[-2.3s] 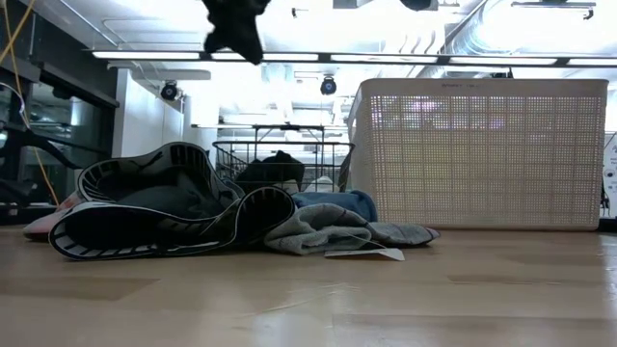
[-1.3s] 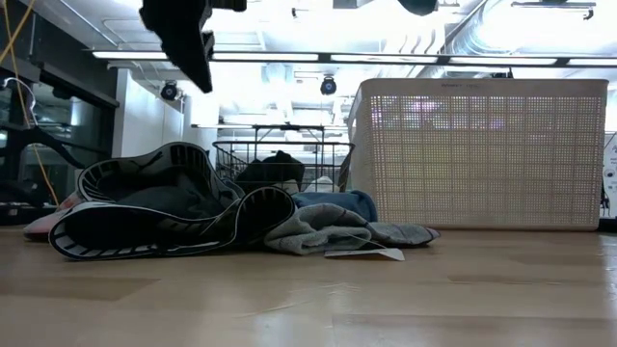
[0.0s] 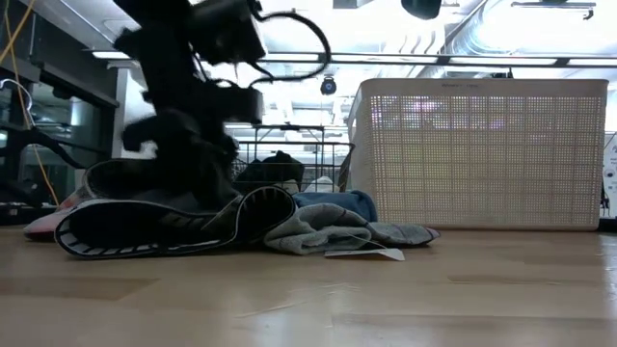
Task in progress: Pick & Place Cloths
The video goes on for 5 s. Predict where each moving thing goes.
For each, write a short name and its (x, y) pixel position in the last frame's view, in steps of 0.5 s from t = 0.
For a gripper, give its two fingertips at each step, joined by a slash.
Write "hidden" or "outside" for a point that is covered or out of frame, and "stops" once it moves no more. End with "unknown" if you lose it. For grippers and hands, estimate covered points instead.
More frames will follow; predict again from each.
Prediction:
black boxer briefs: (172, 210) (183, 212) (177, 201) (192, 155) (232, 90) (256, 69) (279, 53) (278, 98) (287, 145) (287, 170) (285, 180)
gray and pink sock: (93, 214) (93, 213) (87, 211) (82, 209) stops
robot's left gripper: (225, 207)/(205, 214) (210, 237)/(193, 241) (190, 224)/(189, 225) (221, 139)/(220, 138) (249, 40)/(248, 38) (276, 14)/(276, 13) (278, 34)/(278, 34) (274, 82)/(275, 82) (289, 125)/(290, 125) (289, 163)/(289, 163) (290, 188)/(290, 188)
robot's right gripper: outside outside/(366, 6) (392, 1)/(396, 22) outside/(396, 10) outside/(399, 17) outside/(400, 20) outside/(400, 21) outside/(400, 21) outside/(400, 21) outside/(400, 22) outside/(401, 26)

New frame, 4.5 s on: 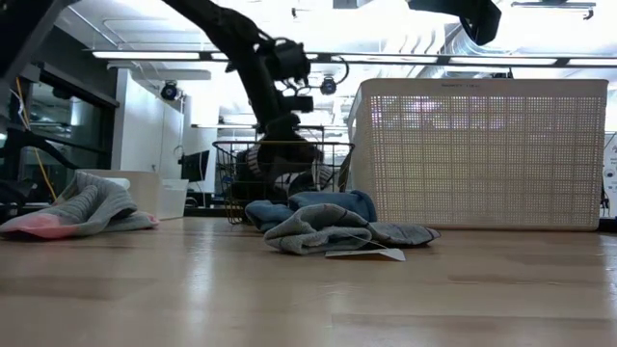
black boxer briefs: (287, 170) (285, 180) (285, 182) (285, 182) (285, 173) stops
robot's left gripper: (289, 163)/(289, 163) (290, 188)/(290, 188) (292, 198)/(292, 198) (290, 195)/(295, 197) (296, 159)/(303, 159) (299, 136)/(307, 133) (296, 134)/(300, 132) (279, 141)/(279, 141) (289, 165)/(289, 165) (290, 131)/(290, 131) (292, 79)/(292, 79)
robot's right gripper: outside/(400, 22) outside/(401, 26) outside/(402, 27) (399, 1)/(403, 30) (399, 2)/(403, 30) (400, 4)/(404, 32) (400, 4)/(404, 32) (400, 4)/(404, 33) (399, 5)/(403, 33) (401, 8)/(405, 36) (411, 0)/(414, 29)

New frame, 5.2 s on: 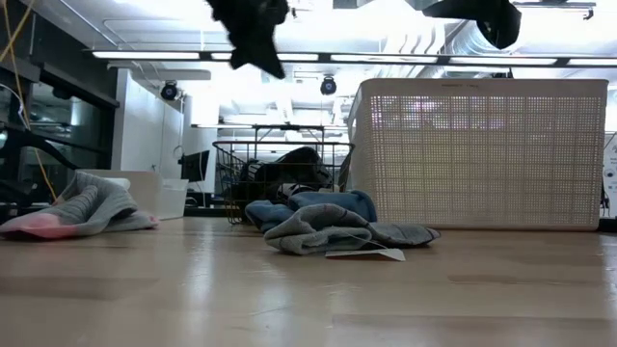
gray and pink sock: (81, 209) (81, 209) (81, 209) (81, 209) (81, 209) (81, 209) (81, 210) (80, 211) (86, 206) (122, 177) (154, 138)
robot's left gripper: (280, 76)/(280, 76) (234, 53)/(234, 53) (202, 44)/(202, 44) (187, 35)/(187, 35) (162, 52)/(162, 52) (130, 133)/(120, 127) (113, 180)/(95, 181) (99, 204)/(80, 211) (81, 209)/(80, 210) (133, 143)/(133, 143) (162, 84)/(162, 84)

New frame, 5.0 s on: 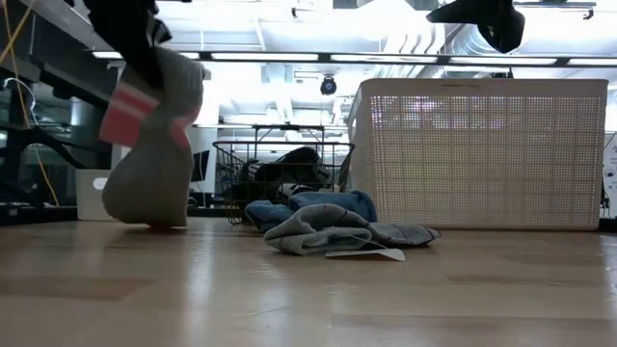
gray and pink sock: (154, 138) (168, 118) (174, 94) (165, 93) (146, 98) (142, 118) (135, 141) (129, 160) (133, 169) (131, 175) (130, 182)
robot's left gripper: (162, 84)/(162, 84) (176, 54)/(176, 54) (174, 40)/(174, 40) (160, 33)/(160, 33) (153, 45)/(153, 45) (146, 60)/(146, 60) (137, 95)/(137, 95) (134, 132)/(134, 132) (146, 146)/(146, 146) (145, 162)/(145, 162) (134, 165)/(134, 165)

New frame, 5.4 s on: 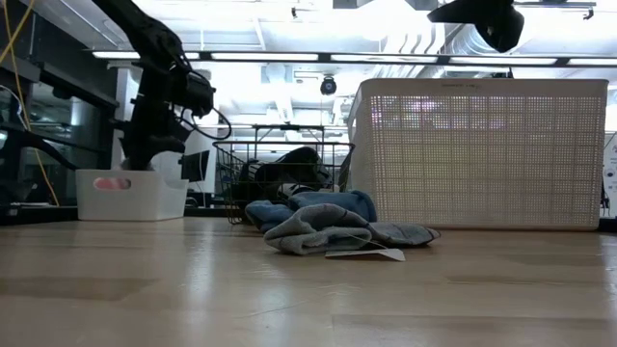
robot's left gripper: (133, 174)/(133, 174) (133, 173)/(140, 176) (142, 145)/(152, 147) (155, 117)/(164, 115) (158, 112)/(167, 108) (179, 81)/(183, 74) (182, 58)/(182, 47) (181, 53)/(179, 42) (181, 54)/(179, 42) (172, 76)/(172, 66) (182, 70)/(183, 59)
robot's right gripper: (417, 5)/(419, 35) (417, 5)/(419, 35) (417, 6)/(418, 34) (416, 1)/(417, 31) (416, 0)/(417, 31) (405, 2)/(407, 32) (397, 72)/(397, 97) (409, 169)/(405, 180) (415, 219)/(401, 217) (400, 220)/(389, 214) (398, 261)/(386, 252)

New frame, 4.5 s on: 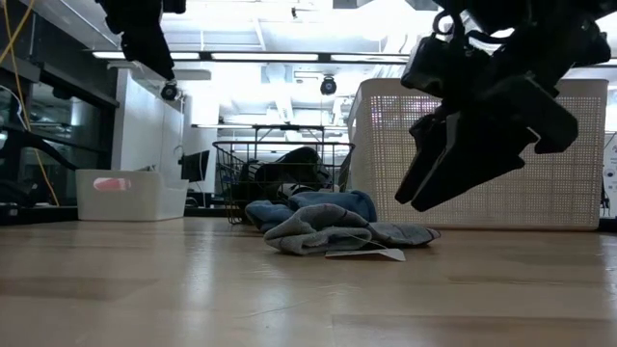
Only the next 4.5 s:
gray sock with tag: (341, 231) (336, 231) (323, 230) (270, 198) (280, 85) (292, 38) (302, 8) (307, 6) (307, 2) (299, 0)
robot's left gripper: (172, 76)/(172, 66) (182, 70)/(183, 59) (182, 71)/(183, 59) (182, 71)/(184, 59) (212, 43)/(213, 27) (250, 20)/outside outside outside outside outside
robot's right gripper: (400, 220)/(389, 214) (398, 261)/(386, 252) (382, 257)/(381, 257) (324, 177)/(324, 178) (314, 69)/(314, 70) outside outside outside outside outside

